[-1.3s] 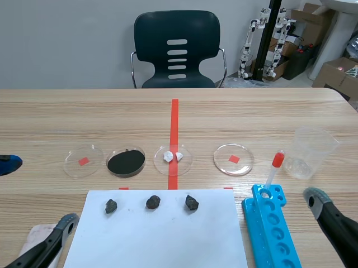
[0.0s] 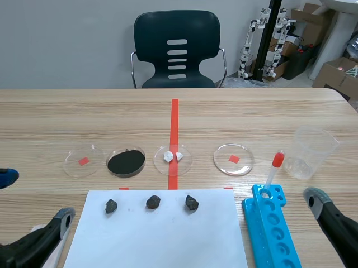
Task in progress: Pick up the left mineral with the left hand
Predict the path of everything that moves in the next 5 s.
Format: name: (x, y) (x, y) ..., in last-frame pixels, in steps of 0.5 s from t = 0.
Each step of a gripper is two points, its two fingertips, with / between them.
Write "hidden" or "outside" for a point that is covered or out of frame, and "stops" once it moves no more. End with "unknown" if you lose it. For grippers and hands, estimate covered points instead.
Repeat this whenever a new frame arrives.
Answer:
robot's left gripper: (17, 180)/(68, 210) (25, 191)/(74, 196) (43, 197)/(97, 191) (51, 200)/(106, 192) (76, 207)/(127, 202) (84, 212)/(133, 206) (88, 205)/(135, 199) (96, 209)/(128, 204) (108, 206)/(118, 204) (109, 206)/(117, 205) (110, 190)/(118, 189)

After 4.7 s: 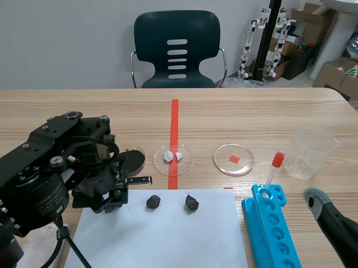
dark gray mineral rock: (110, 206) hidden hidden (143, 157) (134, 162) (124, 168) (116, 172) stops
robot's left gripper: (110, 205)/(118, 204) (105, 168)/(112, 167) (117, 151)/(125, 153) (135, 159)/(143, 165) (112, 167)/(119, 173) (114, 172)/(120, 179) stops

